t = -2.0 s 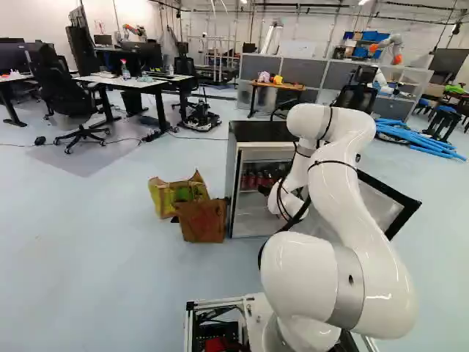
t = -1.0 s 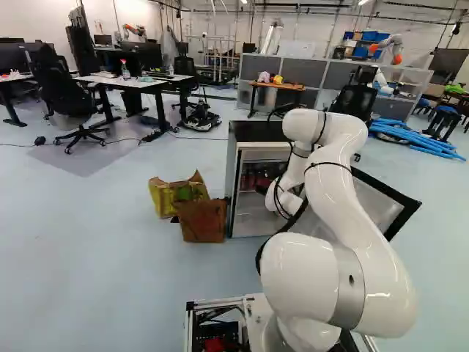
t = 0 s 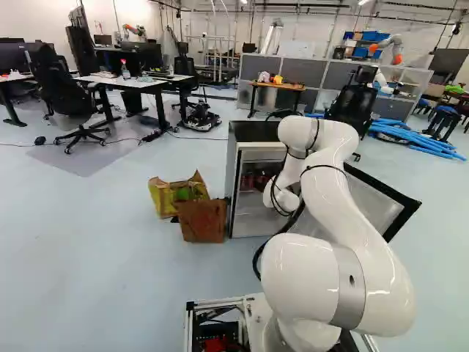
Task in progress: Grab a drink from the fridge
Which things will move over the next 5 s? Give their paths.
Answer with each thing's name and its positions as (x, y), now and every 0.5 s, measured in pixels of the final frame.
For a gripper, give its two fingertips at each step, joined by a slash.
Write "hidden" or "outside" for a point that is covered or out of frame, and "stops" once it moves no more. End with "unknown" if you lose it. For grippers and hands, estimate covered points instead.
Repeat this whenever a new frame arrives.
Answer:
red soda can: (260, 180) (260, 180) (260, 180) (261, 180) (263, 180) (267, 179) (271, 181) (274, 182) (277, 182) (278, 178) (280, 173)
robot's right gripper: (254, 180)/(265, 178) (253, 178)/(264, 176) (255, 177)/(261, 176) (255, 179)/(262, 177) (257, 178)/(264, 176) (261, 178)/(269, 177) (267, 178)/(275, 178) (269, 179)/(278, 178) (271, 179)/(280, 178) (272, 174)/(282, 174) (274, 168)/(283, 167)

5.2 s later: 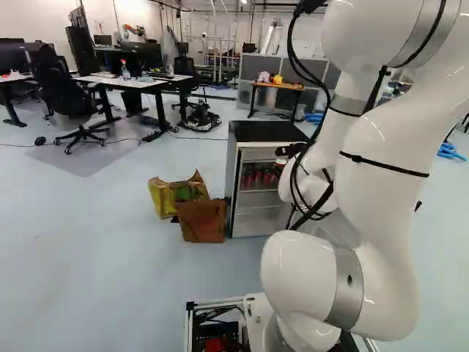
red soda can: (281, 170) (282, 164) (283, 158) (284, 153) (284, 149) hidden hidden hidden hidden hidden hidden
robot's right gripper: (274, 165)/(284, 165) (276, 158)/(286, 157) (277, 151)/(287, 150) (279, 147)/(289, 146) (281, 144)/(291, 143) (281, 140)/(291, 139) (280, 136)/(290, 135) (278, 131)/(288, 131) (276, 126)/(286, 126) (272, 122)/(282, 122) (267, 121)/(277, 121)

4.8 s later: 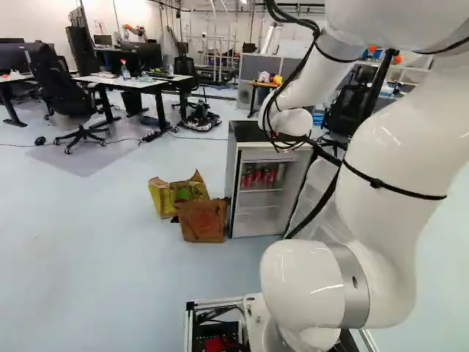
robot's right gripper: (269, 122)/(279, 122) (264, 120)/(274, 120) (261, 118)/(270, 118) (258, 117)/(267, 118) (254, 117)/(263, 117) (251, 119)/(259, 119) (250, 120)/(259, 120) (250, 122)/(258, 122) (248, 122)/(261, 122) (243, 122)/(267, 122) (246, 125)/(271, 125)

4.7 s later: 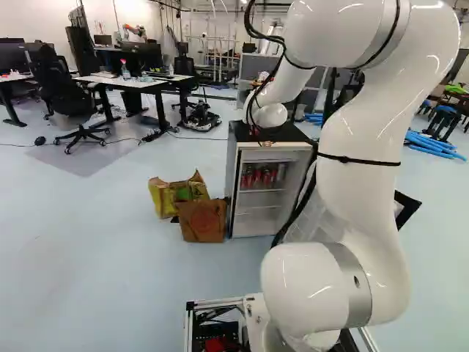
robot's right gripper: (244, 123)/(268, 123) (249, 126)/(274, 127) (259, 127)/(285, 128) (271, 122)/(299, 124) (283, 121)/(313, 124) (296, 121)/(327, 124) (307, 125)/(339, 129) (316, 131)/(349, 137) (325, 136)/(358, 143) (333, 141)/(367, 149) (340, 145)/(374, 156)

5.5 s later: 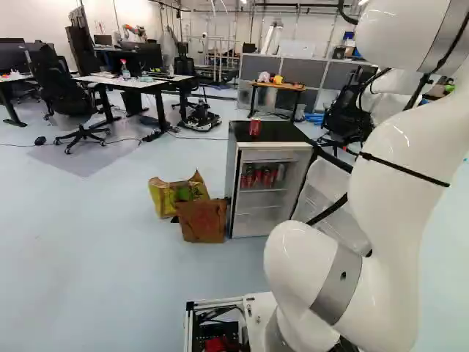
black mini fridge door with white lining: (344, 214) (344, 214) (344, 214) (344, 214) (344, 214) (344, 214) (344, 214) (344, 214) (344, 215) (339, 217) (332, 219)
robot's right gripper: (345, 149)/(377, 164) (348, 152)/(379, 170) (351, 154)/(379, 174) (356, 155)/(382, 176) (362, 161)/(388, 182) (360, 167)/(385, 188) (359, 167)/(384, 189) (357, 169)/(382, 192) (354, 172)/(380, 195) (351, 175)/(377, 199) (348, 177)/(375, 202)

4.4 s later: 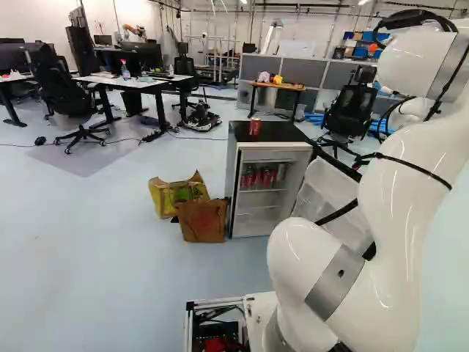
black mini fridge door with white lining: (340, 216) (334, 218) (326, 220) (316, 220) (306, 220) (296, 219) (288, 217) (282, 213) (276, 209) (274, 207) (274, 205)
robot's right gripper: (352, 174)/(378, 198) (349, 177)/(375, 202) (344, 179)/(371, 205) (336, 181)/(364, 207) (327, 182)/(355, 207) (318, 182)/(346, 208) (308, 182)/(336, 207) (297, 180)/(324, 203) (285, 178)/(312, 199) (275, 175)/(302, 194) (266, 174)/(294, 189)

